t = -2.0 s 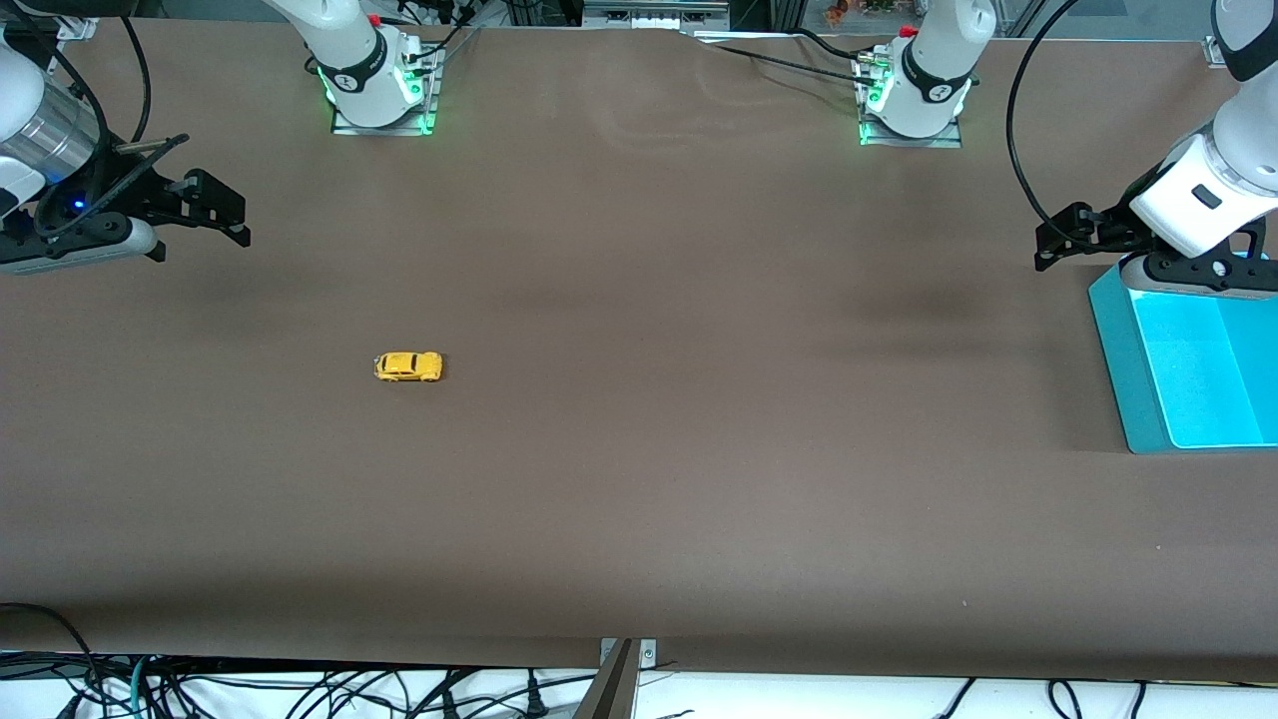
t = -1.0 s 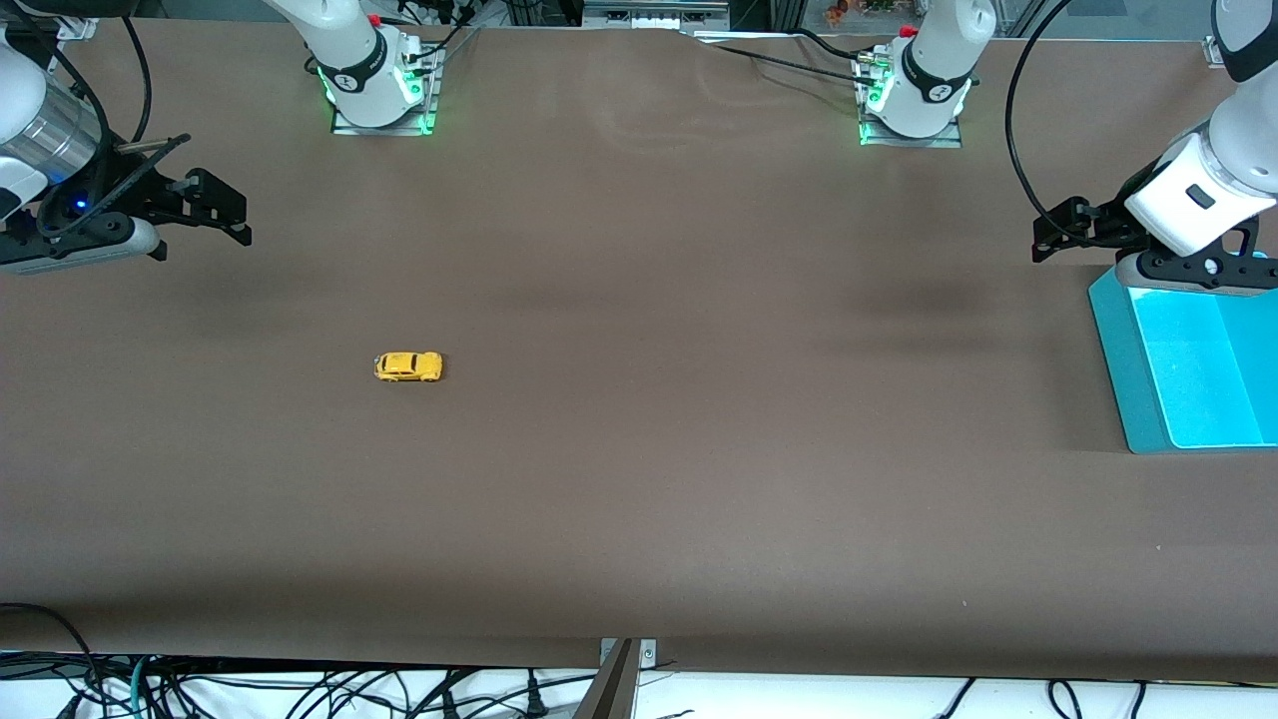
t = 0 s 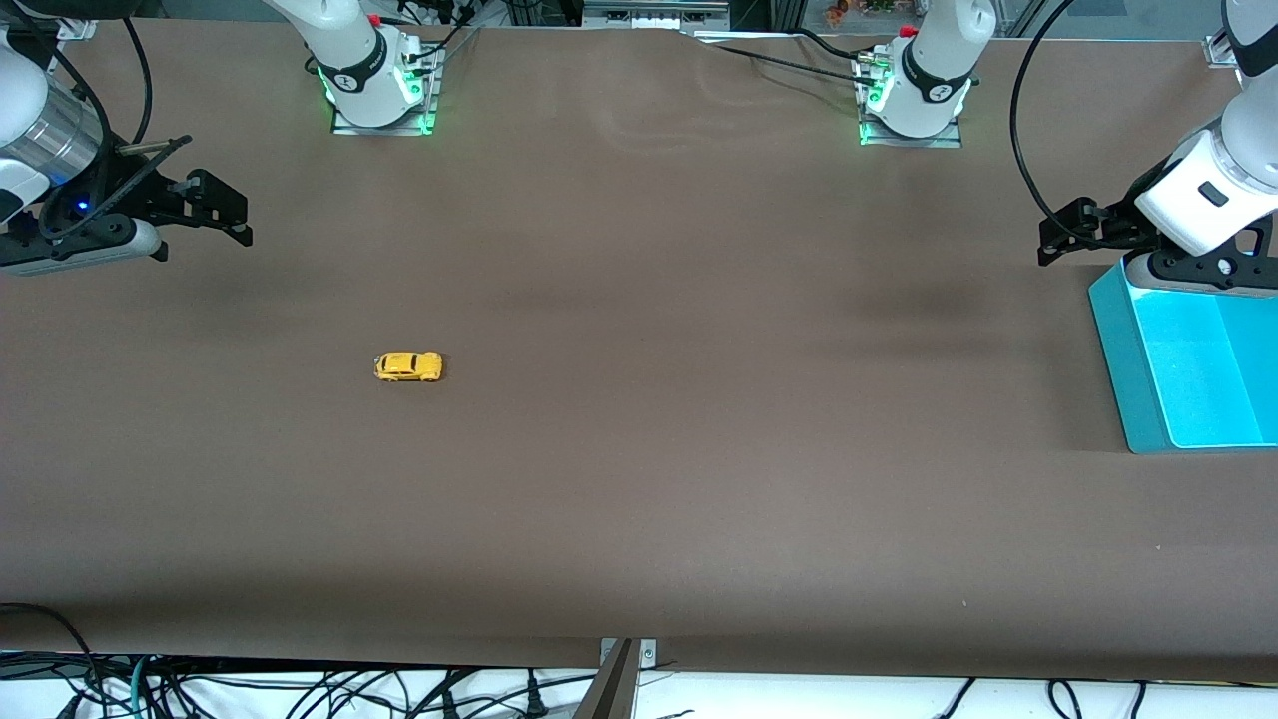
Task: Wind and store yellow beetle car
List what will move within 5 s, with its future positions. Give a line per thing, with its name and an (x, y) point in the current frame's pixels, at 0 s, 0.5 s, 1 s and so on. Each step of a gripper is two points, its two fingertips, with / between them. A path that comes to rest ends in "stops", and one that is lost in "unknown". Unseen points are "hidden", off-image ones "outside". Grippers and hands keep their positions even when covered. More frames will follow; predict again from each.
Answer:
robot's right gripper: (167, 253)/(245, 239) (169, 253)/(247, 239) (175, 253)/(254, 238) (175, 253)/(254, 238) (175, 253)/(254, 238) (176, 253)/(254, 238) (197, 261)/(273, 246) (269, 286)/(337, 261) (317, 328)/(369, 286) (349, 357)/(380, 304) (382, 376)/(399, 325)

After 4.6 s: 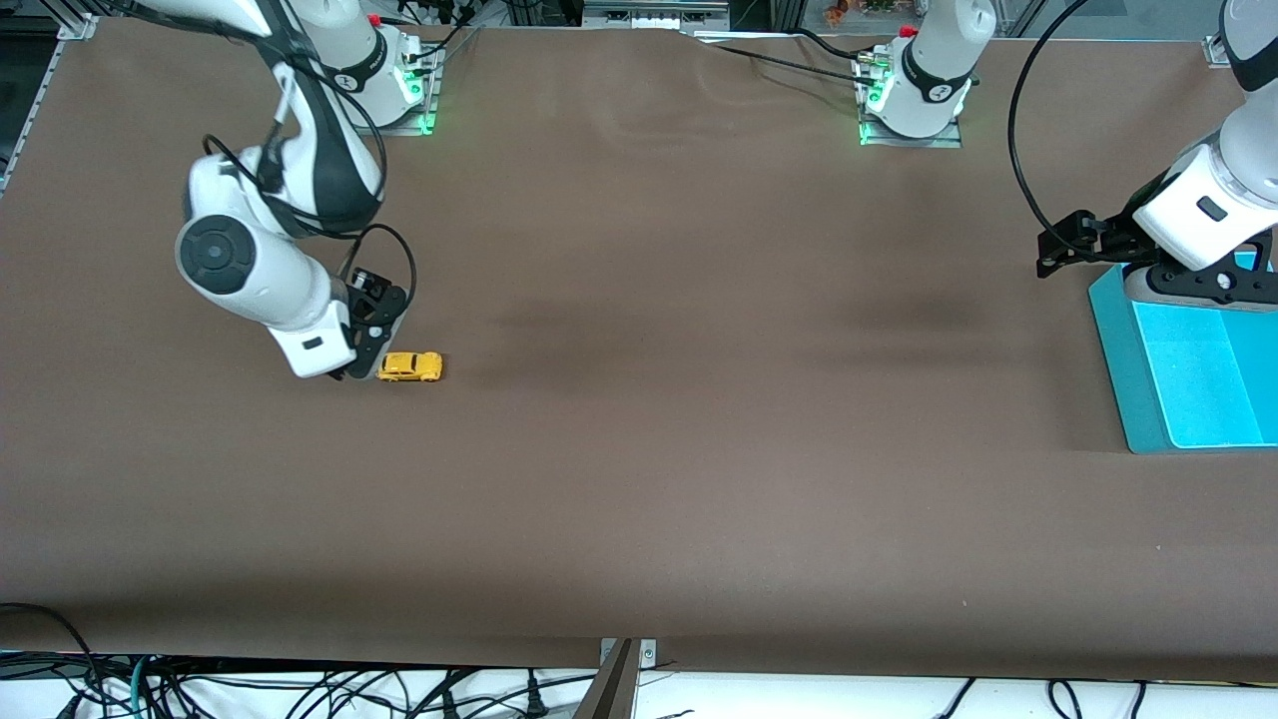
yellow beetle toy car: (409, 367) (409, 367) (409, 367) (409, 367) (410, 367) (411, 367) (409, 365) (399, 367) (378, 368) (353, 370) (311, 372)
robot's right gripper: (356, 362)/(384, 309) (385, 376)/(401, 325) (402, 381)/(415, 333) (403, 380)/(413, 343) (405, 376)/(411, 354) (406, 376)/(412, 354) (406, 377)/(410, 354) (401, 377)/(405, 354) (381, 379)/(384, 356) (345, 382)/(347, 359) (301, 385)/(304, 362)

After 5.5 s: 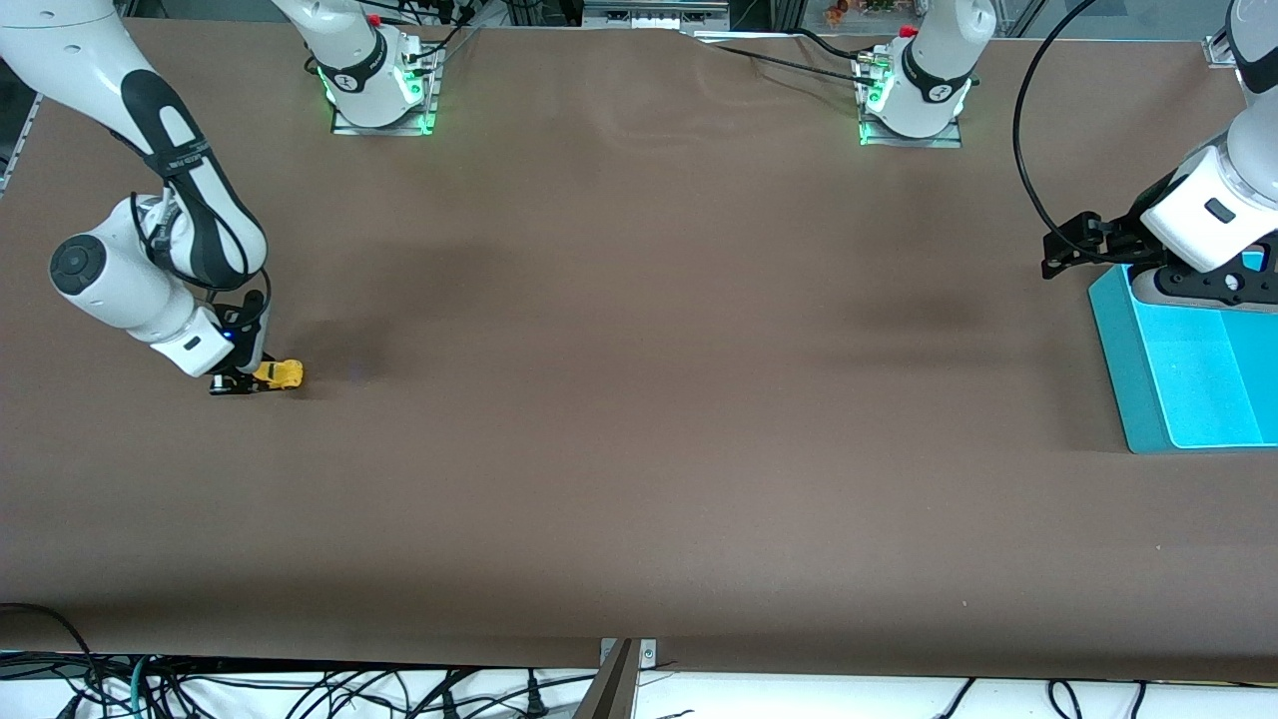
yellow beetle toy car: (270, 373) (258, 373) (300, 373) (467, 376) (736, 378) (1030, 379) (1058, 377) stops
robot's left gripper: (1048, 270)/(1127, 276) (1049, 270)/(1127, 276) (1049, 270)/(1127, 276) (1049, 270)/(1127, 276) (1049, 270)/(1127, 276) (1049, 270)/(1127, 276) (1049, 269)/(1127, 276) (1031, 286)/(1105, 297) (1050, 299)/(1111, 334) (1099, 330)/(1132, 384) (1087, 349)/(1102, 403)
robot's right gripper: (263, 386)/(267, 363) (250, 386)/(255, 364) (271, 396)/(278, 357) (264, 422)/(276, 369) (244, 402)/(274, 345) (194, 342)/(252, 294) (132, 305)/(203, 275) (124, 259)/(201, 243) stops

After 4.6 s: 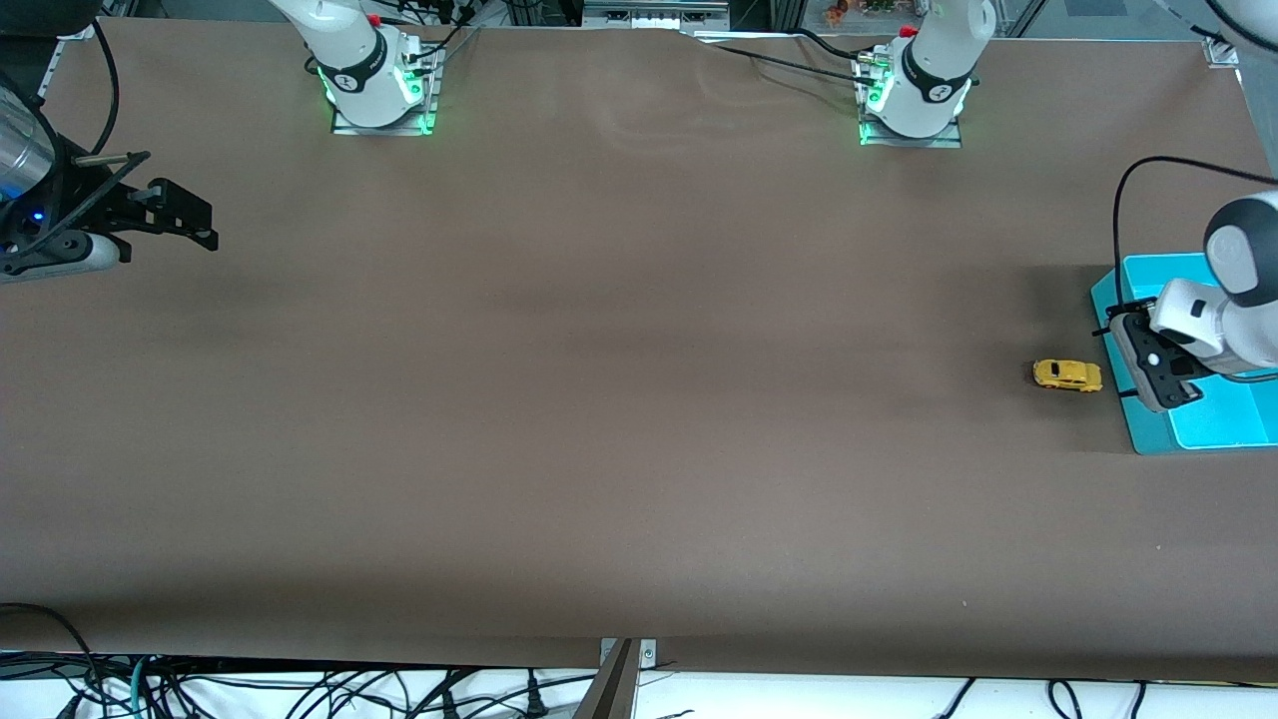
yellow beetle toy car: (1066, 375) (1066, 375) (1066, 375) (1068, 375) (1069, 377) (1079, 377) (1109, 368) (1183, 353) (1217, 339) (1204, 341) (1194, 344)
robot's left gripper: (1100, 335)/(1125, 390) (1084, 357)/(1096, 410) (1072, 362)/(1079, 413) (1068, 355)/(1075, 404) (1067, 358)/(1074, 400) (1070, 368)/(1074, 395) (1104, 356)/(1108, 385) (1172, 350)/(1177, 381) (1220, 316)/(1227, 345) (1196, 329)/(1202, 358) (1202, 319)/(1211, 371)
robot's right gripper: (132, 254)/(211, 243) (123, 253)/(203, 244) (110, 253)/(192, 245) (110, 253)/(191, 245) (96, 252)/(180, 244) stops

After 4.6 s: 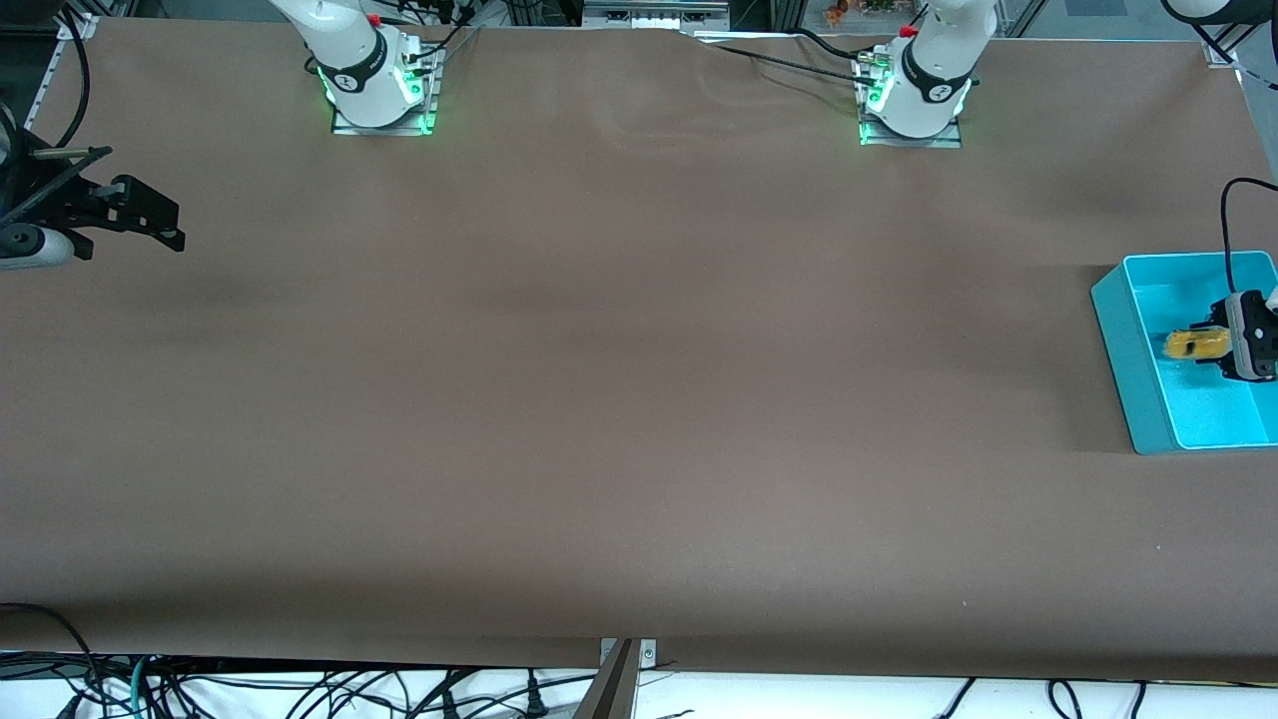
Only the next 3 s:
robot's left gripper: (1197, 328)/(1203, 360) (1210, 320)/(1220, 372) (1254, 292)/outside (1190, 285)/(1232, 342) (1089, 292)/(1154, 335) (1026, 297)/(1101, 318) (1045, 273)/(1122, 278)

